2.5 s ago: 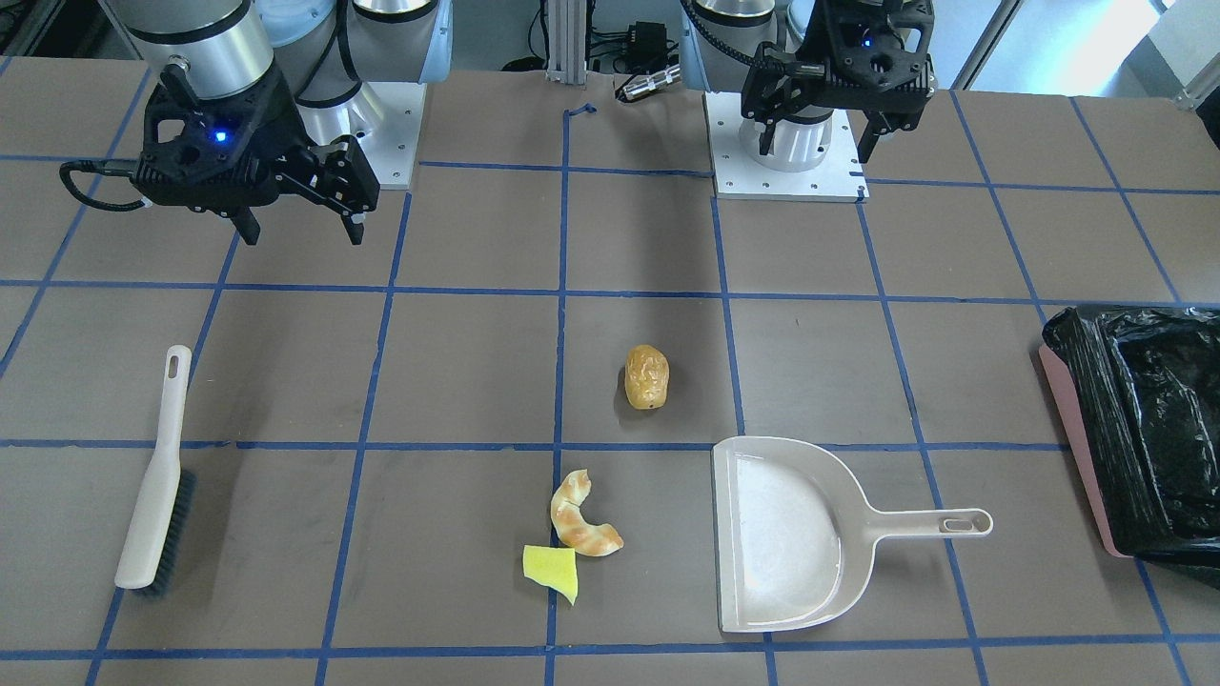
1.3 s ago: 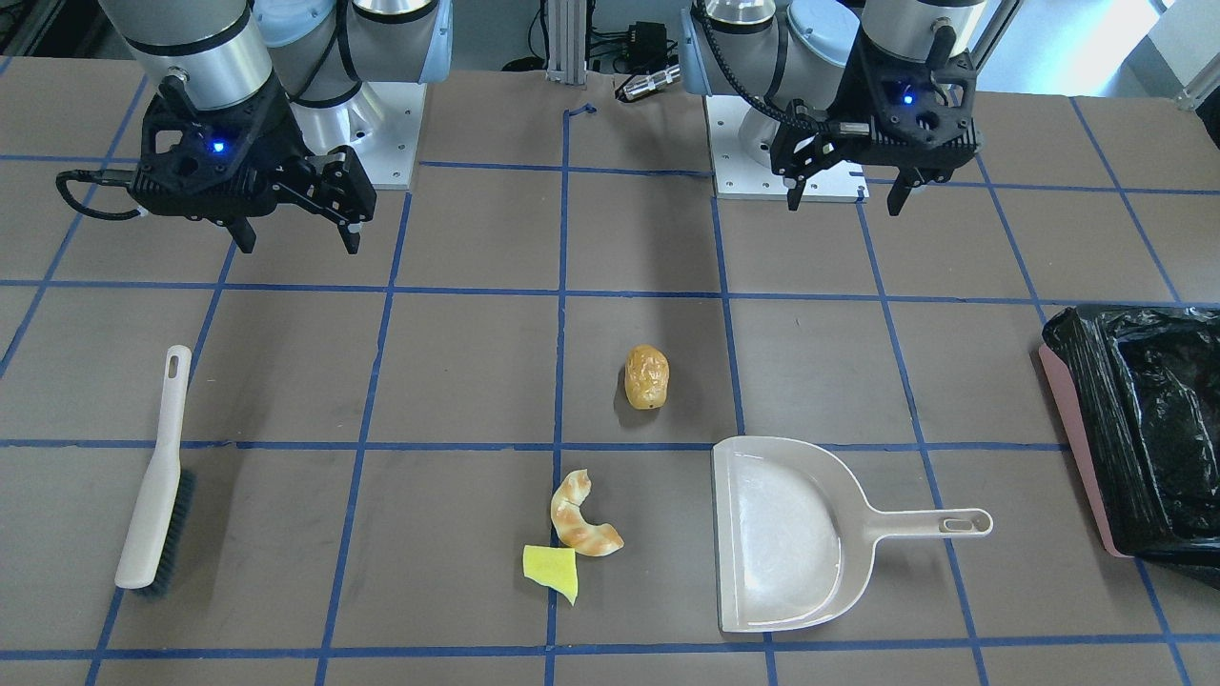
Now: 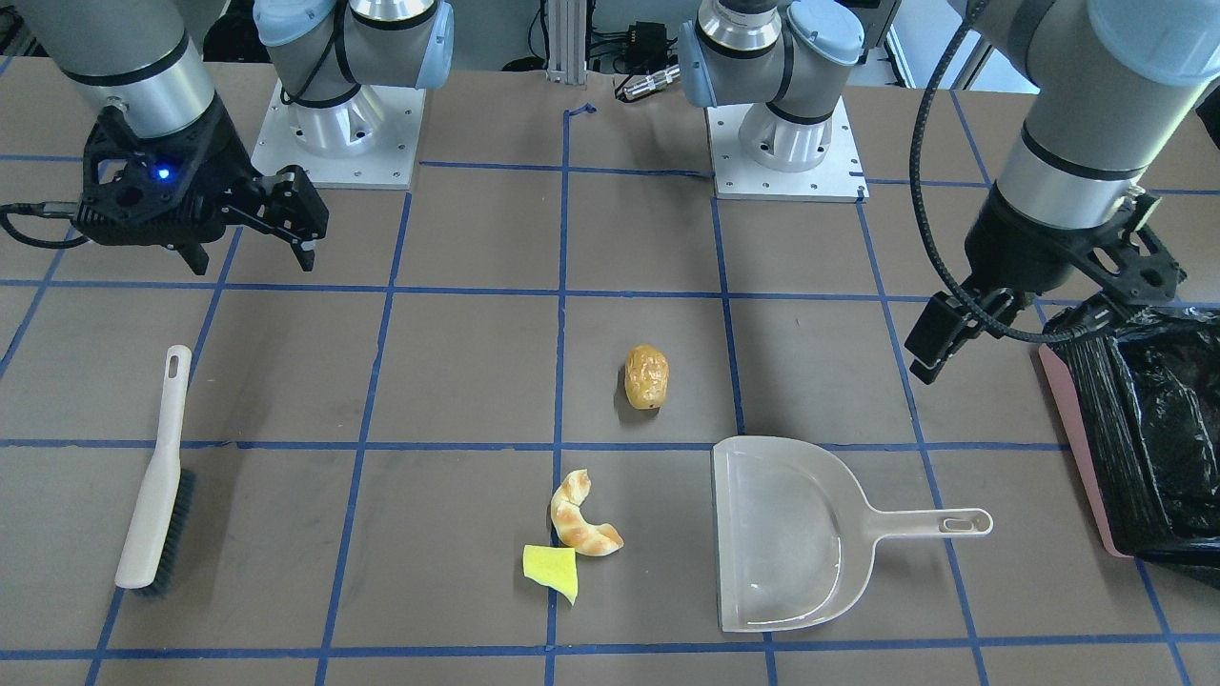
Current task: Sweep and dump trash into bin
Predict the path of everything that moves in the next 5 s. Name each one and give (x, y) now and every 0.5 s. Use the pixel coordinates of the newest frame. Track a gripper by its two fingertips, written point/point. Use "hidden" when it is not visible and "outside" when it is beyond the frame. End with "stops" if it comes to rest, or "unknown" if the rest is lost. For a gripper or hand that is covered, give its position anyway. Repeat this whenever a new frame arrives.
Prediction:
beige dustpan: (808, 532) (808, 532) (808, 532) (808, 532) (808, 532) (808, 532) (808, 532) (808, 532) (808, 532) (796, 538) (778, 549)
robot's left gripper: (985, 336)/(921, 378) (1004, 358)/(961, 413) (986, 360)/(971, 433) (968, 421)/(986, 500) (952, 459)/(978, 543) (957, 486)/(974, 568) (909, 490)/(925, 567) (902, 490)/(917, 564) (903, 494)/(914, 552) (909, 514)/(914, 540) (909, 533)/(917, 561)
robot's right gripper: (308, 265)/(211, 268) (265, 293)/(172, 299) (224, 307)/(139, 316) (205, 316)/(125, 326) (186, 352)/(105, 356) (192, 381)/(114, 381) (209, 386)/(136, 385) (206, 396)/(144, 394) (219, 389)/(159, 388) (205, 391)/(167, 390) (204, 391)/(167, 390)

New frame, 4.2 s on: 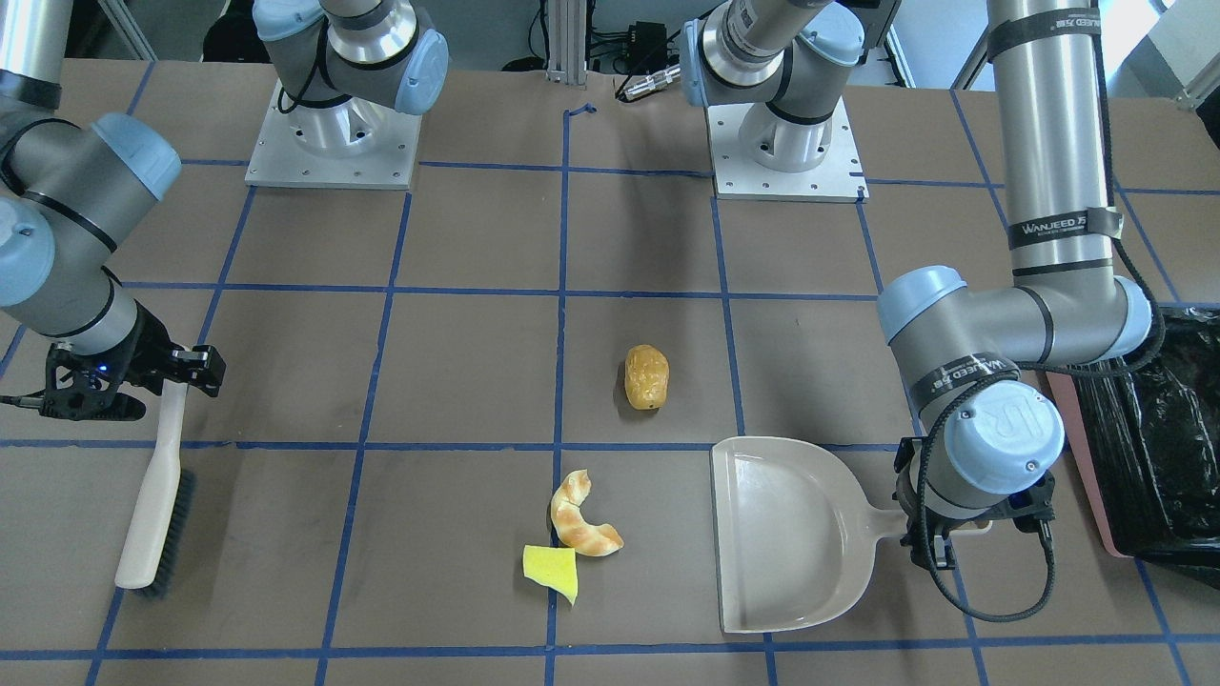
white hand brush: (156, 484) (156, 484) (156, 484) (162, 487) (189, 499) (215, 510) (314, 505) (414, 500) (503, 498) (551, 509) (562, 500)
beige dustpan: (808, 532) (790, 542) (771, 552) (753, 559) (734, 554) (715, 549) (703, 541) (692, 533) (681, 526) (674, 526) (659, 528)
curved croissant: (579, 518) (579, 518) (579, 518) (579, 518) (579, 518) (579, 518) (574, 516) (569, 513) (569, 511) (592, 516) (609, 520)
yellow sponge piece: (553, 570) (553, 570) (553, 570) (553, 570) (553, 570) (553, 570) (553, 570) (553, 570) (572, 565) (671, 543) (680, 538)
robot's left gripper: (901, 497)/(910, 543) (914, 522)/(921, 548) (899, 535)/(906, 563) (854, 533)/(860, 562) (833, 528)/(840, 556) (814, 514)/(820, 542) (786, 490)/(791, 517) (782, 491)/(787, 518) (780, 494)/(785, 521) (770, 494)/(775, 520) (755, 501)/(759, 528)
robot's right gripper: (216, 389)/(162, 388) (204, 392)/(166, 390) (204, 390)/(170, 389) (195, 390)/(174, 390) (196, 391)/(175, 391) (242, 404)/(219, 406) (357, 402)/(335, 404) (445, 398)/(424, 398) (524, 400)/(504, 399) (578, 415)/(559, 412) (608, 402)/(589, 399)

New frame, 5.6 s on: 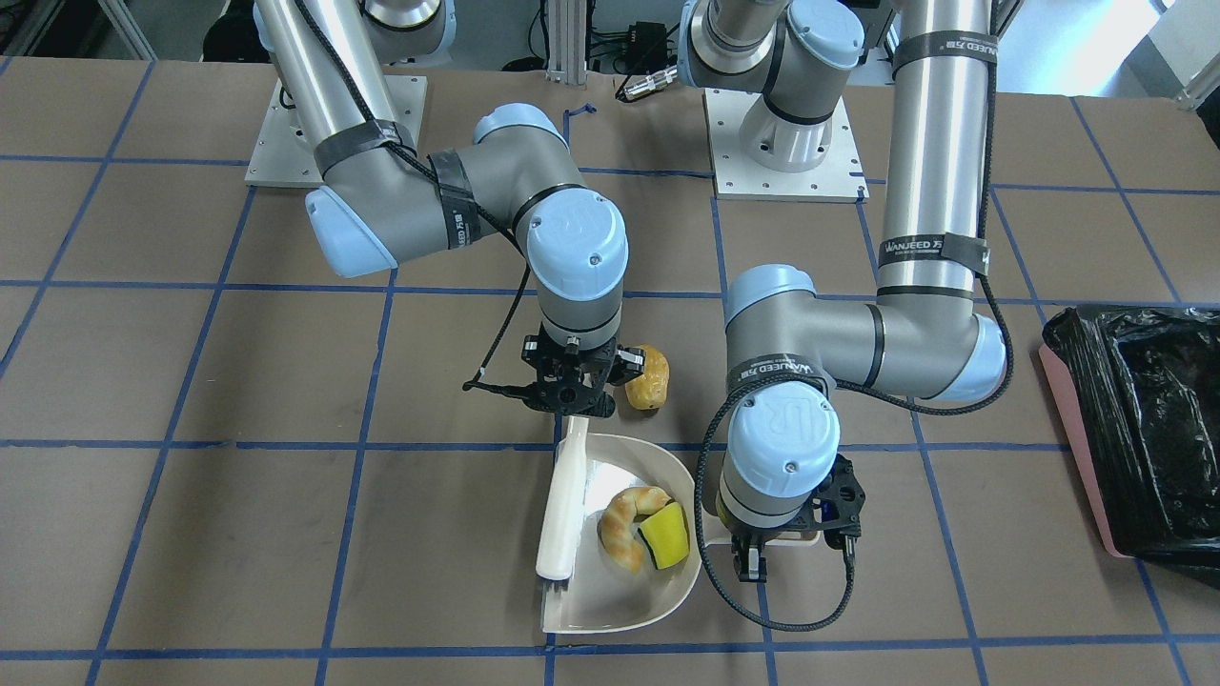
white hand brush: (564, 486) (494, 474) (424, 462) (423, 421) (443, 372) (471, 330) (522, 311) (559, 316) (596, 320) (628, 323) (661, 326)
beige dustpan: (639, 532) (695, 518) (752, 504) (779, 471) (797, 431) (800, 398) (763, 385) (744, 382) (724, 379) (695, 383) (664, 387)
curved croissant: (627, 524) (680, 510) (733, 497) (761, 463) (782, 424) (788, 391) (756, 379) (736, 377) (716, 376) (684, 382) (651, 389)
yellow sponge piece: (665, 535) (720, 521) (775, 506) (801, 471) (820, 429) (824, 394) (790, 381) (769, 380) (749, 379) (718, 386) (687, 394)
brown potato: (646, 377) (646, 377) (646, 377) (646, 377) (646, 377) (646, 377) (645, 377) (638, 376) (632, 375) (662, 387) (695, 400)
robot's left gripper: (740, 521)/(741, 547) (774, 531)/(776, 558) (847, 502)/(852, 531) (919, 441)/(923, 469) (911, 398)/(915, 423) (895, 363)/(903, 386) (854, 348)/(861, 371) (832, 348)/(837, 370) (816, 350)/(821, 371) (801, 353)/(806, 375) (758, 376)/(759, 398)
robot's right gripper: (596, 386)/(576, 383) (517, 376)/(496, 373) (454, 356)/(433, 353) (433, 314)/(412, 312) (449, 268)/(430, 265) (500, 236)/(482, 233) (543, 223)/(525, 221) (572, 229)/(555, 227) (611, 242)/(594, 240) (666, 255)/(648, 253) (673, 244)/(654, 243)

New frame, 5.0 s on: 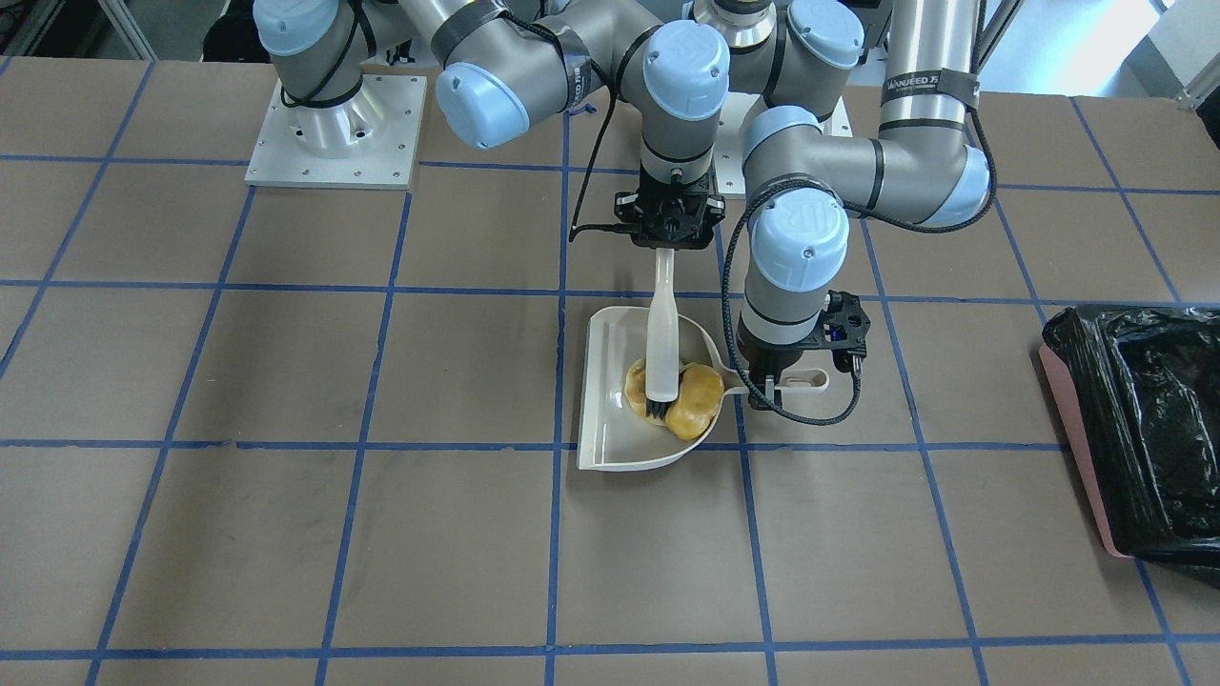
white hand brush: (661, 326) (610, 295) (524, 325) (433, 363) (342, 401) (232, 439) (173, 457) (138, 468) (135, 477) (142, 484) (144, 490)
beige dustpan: (663, 387) (670, 395) (767, 394) (875, 391) (983, 387) (1098, 348) (1159, 340) (1196, 348) (1209, 345) (1215, 337) hidden
curved croissant: (650, 389) (655, 396) (753, 393) (862, 389) (972, 386) (1081, 347) hidden hidden hidden hidden hidden
yellow sponge piece: (686, 394) (686, 396) (783, 391) (893, 386) (1002, 380) (1112, 341) hidden hidden hidden hidden hidden
brown potato: (696, 400) (706, 407) (810, 404) (925, 401) (1041, 397) (1154, 357) hidden hidden hidden hidden hidden
robot's left gripper: (757, 377)/(758, 399) (759, 393)/(760, 415) (829, 410)/(831, 433) (944, 405)/(948, 431) (1086, 383)/(1094, 410) (1201, 337)/(1212, 362) outside outside outside outside outside
robot's right gripper: (671, 244)/(653, 243) (610, 214)/(592, 212) (575, 207)/(556, 205) (485, 247)/(464, 244) (380, 290)/(357, 288) (270, 319)/(245, 318) (189, 361)/(163, 360) (164, 368)/(140, 367) (175, 376)/(153, 375) (177, 388)/(155, 387) (188, 397)/(167, 396)

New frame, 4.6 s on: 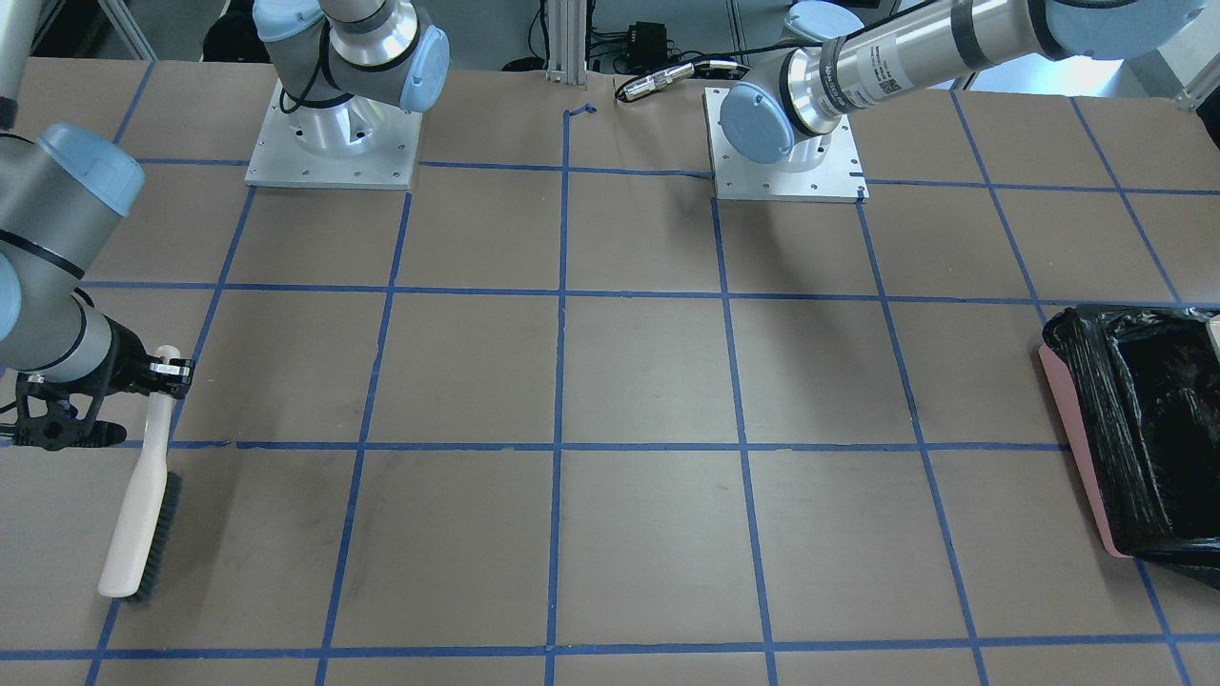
curved croissant: hidden hidden hidden (1148, 446) (1155, 420) (1161, 400) stops
robot's right gripper: (179, 390)/(157, 389) (188, 398)/(167, 397) (185, 405)/(164, 404) (188, 408)/(166, 407) (187, 410)/(165, 409) (188, 410)/(166, 409) (193, 410)/(162, 409) (205, 406)/(131, 406) (183, 398)/(100, 397) (172, 350)/(82, 348) (168, 291)/(70, 291)

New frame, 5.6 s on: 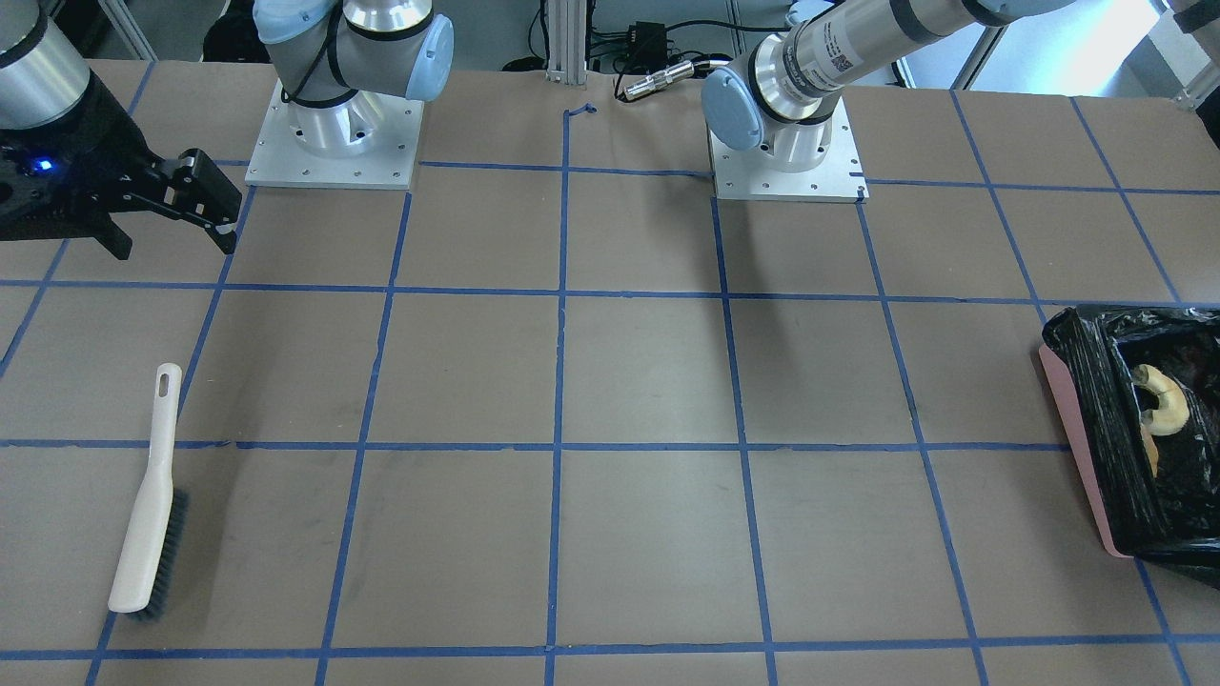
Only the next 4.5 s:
beige dustpan: hidden hidden hidden hidden hidden hidden (1161, 417) (1067, 456) (1000, 504) (945, 551)
robot's left gripper: outside outside outside outside outside outside outside (1211, 496)/(1206, 524) (1113, 529)/(1114, 558) (1059, 543)/(1066, 573)
robot's right gripper: (231, 248)/(133, 252) (300, 243)/(203, 247) (320, 246)/(225, 248) (326, 248)/(232, 249) (324, 248)/(230, 248) (330, 248)/(236, 245) (353, 246)/(260, 243) (337, 245)/(240, 239) (338, 243)/(242, 240) (347, 244)/(251, 244)

